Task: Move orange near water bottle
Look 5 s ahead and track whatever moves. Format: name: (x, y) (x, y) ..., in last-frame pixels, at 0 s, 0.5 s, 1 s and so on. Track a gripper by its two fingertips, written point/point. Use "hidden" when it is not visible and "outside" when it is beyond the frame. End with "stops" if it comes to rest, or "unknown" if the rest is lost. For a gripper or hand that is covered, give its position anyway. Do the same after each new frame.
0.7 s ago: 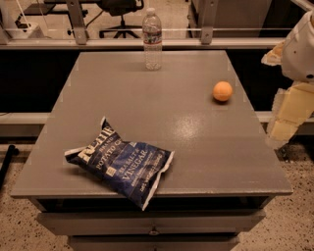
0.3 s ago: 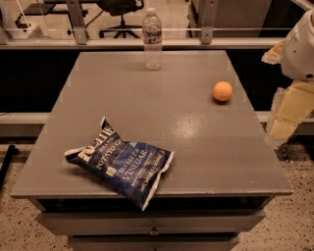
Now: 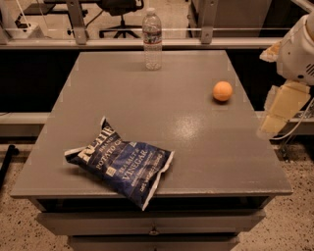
orange: (223, 91) (223, 91) (223, 91) (223, 91) (223, 91) (223, 82) (224, 74) (211, 72) (198, 70) (183, 63) (174, 59)
robot gripper: (263, 135)/(261, 57) (244, 122)/(253, 57) (228, 113)/(246, 61) (217, 108)/(236, 68) (212, 101)/(223, 81) (213, 91)/(223, 73) (213, 82)/(224, 65) (201, 79)/(211, 63) (189, 76)/(199, 62) (174, 69)/(184, 55) (165, 64)/(176, 51)

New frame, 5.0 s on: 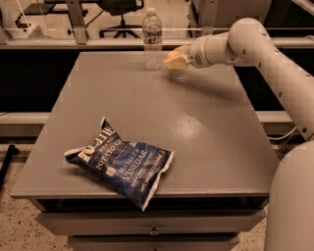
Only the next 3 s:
orange: (174, 59) (172, 59) (171, 60) (170, 61) stops
robot gripper: (165, 64)/(176, 51) (163, 64)/(174, 51) (161, 66)/(175, 50) (159, 69)/(177, 49) (156, 72)/(179, 47) (166, 73)/(192, 42) (188, 70)/(213, 36)

